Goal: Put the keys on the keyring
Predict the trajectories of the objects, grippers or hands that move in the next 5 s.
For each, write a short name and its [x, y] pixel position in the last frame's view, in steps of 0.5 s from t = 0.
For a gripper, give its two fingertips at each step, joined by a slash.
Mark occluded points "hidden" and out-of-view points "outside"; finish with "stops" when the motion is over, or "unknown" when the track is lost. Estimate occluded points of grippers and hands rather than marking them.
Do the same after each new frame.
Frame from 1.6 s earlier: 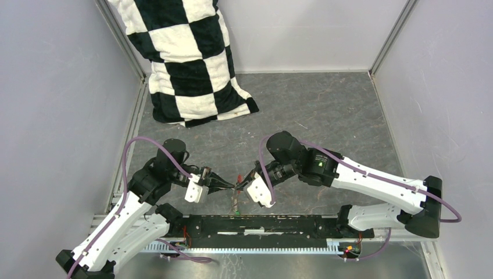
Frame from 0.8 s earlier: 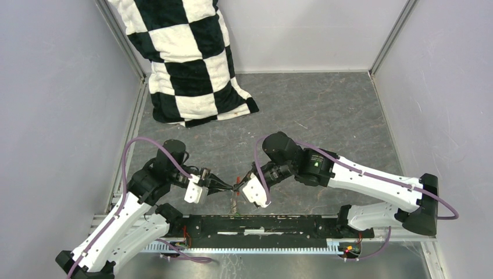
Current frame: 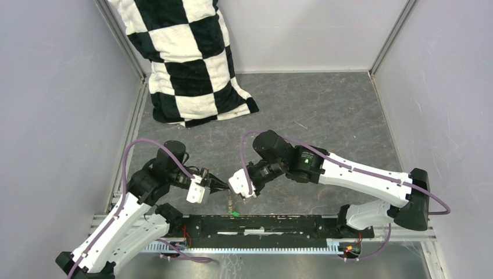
metal keyring with red handle: [230, 196] [233, 192] [237, 189] [239, 185] [241, 180] [241, 174] stops
key with green tag: [235, 213] [236, 210] [236, 207] [238, 204] [240, 202] [242, 196] [246, 188] [245, 197] [242, 195] [241, 193] [245, 196]
robot's left gripper: [232, 188]/[232, 188] [232, 187]/[232, 187] [233, 184]/[233, 184] [238, 177]/[238, 177] [239, 171]/[239, 171] [240, 162]/[240, 162] [239, 159]/[239, 159] [238, 164]/[238, 164] stops
robot's right gripper: [230, 190]/[230, 190] [230, 188]/[230, 188] [231, 183]/[231, 183] [233, 176]/[231, 170] [234, 170]/[230, 161] [234, 162]/[231, 150] [232, 156]/[229, 142] [232, 160]/[228, 145] [231, 161]/[228, 148] [230, 152]/[228, 139] [234, 152]/[231, 135]

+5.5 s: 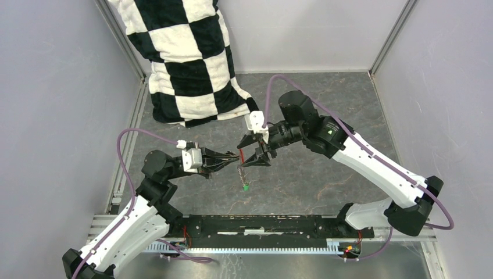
robot's left gripper: [240, 157]/[240, 157] [240, 157]/[240, 157] [240, 158]/[240, 158] [240, 158]/[240, 158] [240, 157]/[240, 157] [236, 155]/[237, 160] [234, 157]/[235, 161] [234, 149]/[237, 167] [237, 159]/[238, 163] [235, 163]/[235, 163] [235, 168]/[235, 175]
robot's right gripper: [242, 164]/[238, 147] [238, 158]/[236, 145] [238, 160]/[236, 151] [237, 159]/[236, 153] [236, 155]/[236, 155] [238, 156]/[238, 156] [242, 153]/[242, 153] [240, 157]/[240, 157] stops

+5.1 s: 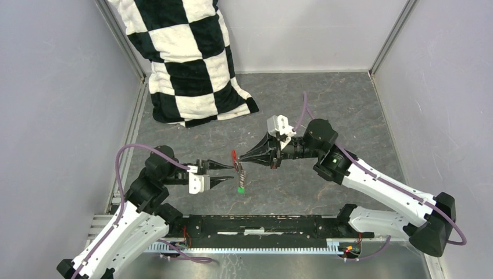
key with green tag: [241, 190] [252, 203] [241, 185] [246, 196] [245, 192] [237, 186] [239, 190] [242, 187] [247, 185] stops
robot's left gripper: [234, 168]/[234, 176] [234, 156]/[235, 169] [239, 157]/[239, 168] [239, 162]/[239, 162] [238, 164]/[238, 164] [238, 160]/[238, 160] [237, 158]/[237, 158] [236, 159]/[236, 159] [236, 151]/[236, 163] [236, 141]/[236, 157] [237, 143]/[237, 158]
robot's right gripper: [240, 157]/[240, 157] [242, 159]/[242, 159] [240, 157]/[240, 157] [239, 159]/[239, 159] [239, 156]/[239, 142] [241, 165]/[239, 155] [240, 160]/[239, 153] [237, 158]/[236, 154] [237, 155]/[237, 155] [244, 158]/[244, 158] [247, 154]/[247, 154]

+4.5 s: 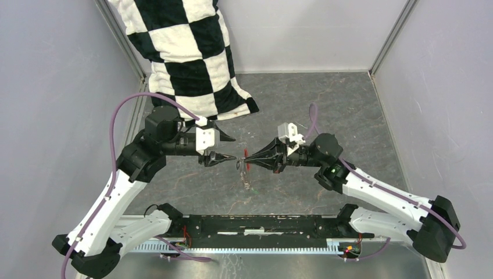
key with green tag: [247, 187] [250, 187] [237, 188] [245, 187] [251, 183] [248, 187] stops
robot's left gripper: [236, 141]/[236, 157] [237, 143]/[237, 159] [241, 150]/[241, 169] [242, 150]/[242, 165] [242, 155]/[242, 161] [242, 158]/[242, 163] [239, 153]/[239, 168] [236, 144]/[237, 159] [242, 151]/[241, 157] [240, 158]/[240, 158] [238, 160]/[238, 160]
robot's right gripper: [245, 158]/[245, 158] [247, 154]/[247, 154] [246, 152]/[246, 152] [244, 152]/[244, 152] [243, 153]/[243, 153] [243, 152]/[243, 152] [244, 152]/[244, 152] [244, 154]/[244, 154] [243, 155]/[243, 155] [239, 157]/[239, 146] [239, 161]/[237, 151]

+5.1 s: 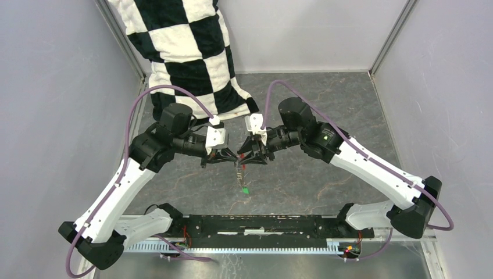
metal keyring with red handle: [241, 167] [238, 167] [238, 166] [239, 163] [244, 170] [246, 169] [247, 165] [247, 161] [247, 160] stops
key with green tag: [245, 190] [239, 191] [237, 187] [246, 184] [247, 196] [247, 197] [249, 194] [250, 191] [246, 188] [241, 186] [236, 183]
robot's left gripper: [237, 159]/[237, 159] [237, 161]/[237, 161] [237, 160]/[237, 160] [237, 153]/[236, 167] [233, 150]/[233, 165] [243, 146]/[243, 161] [249, 147]/[248, 159] [247, 152]/[247, 158] [240, 143]/[243, 163] [242, 153]/[243, 178] [250, 154]/[251, 166]
robot's right gripper: [240, 162]/[238, 153] [236, 157]/[235, 150] [235, 160]/[234, 154] [235, 154]/[235, 154] [242, 155]/[242, 155] [248, 149]/[248, 149] [244, 148]/[244, 148] [244, 147]/[244, 147] [247, 149]/[247, 149] [247, 147]/[247, 147] [241, 145]/[241, 145]

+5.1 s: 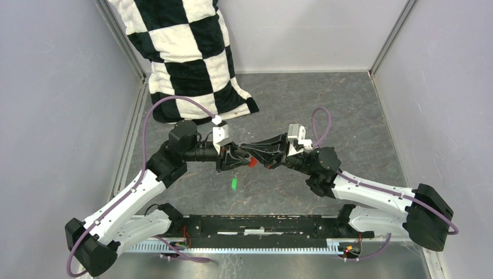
metal keyring with red handle: [245, 157] [243, 159] [245, 158] [249, 161] [255, 160] [263, 157] [267, 156] [270, 155] stops
key with green tag: [234, 183] hidden hidden [255, 172] [262, 170] [270, 167] [273, 164] [274, 162] stops
robot's left gripper: [250, 157]/[250, 162] [247, 156]/[247, 162] [250, 154]/[249, 160] [247, 141]/[249, 164] [244, 140]/[246, 166] [198, 107]/[217, 117] [193, 137]/[210, 147] [192, 140]/[209, 149] [185, 146]/[202, 152] [178, 138]/[196, 142] [177, 133]/[196, 137]
robot's right gripper: [241, 145]/[241, 145] [249, 158]/[257, 135] [249, 170]/[252, 147] [250, 161]/[250, 161] [260, 162]/[260, 162] [265, 159]/[266, 159] [272, 149]/[275, 147] [288, 139]/[306, 131] [334, 151]/[357, 152] [334, 138]/[357, 140] [332, 134]/[356, 136]

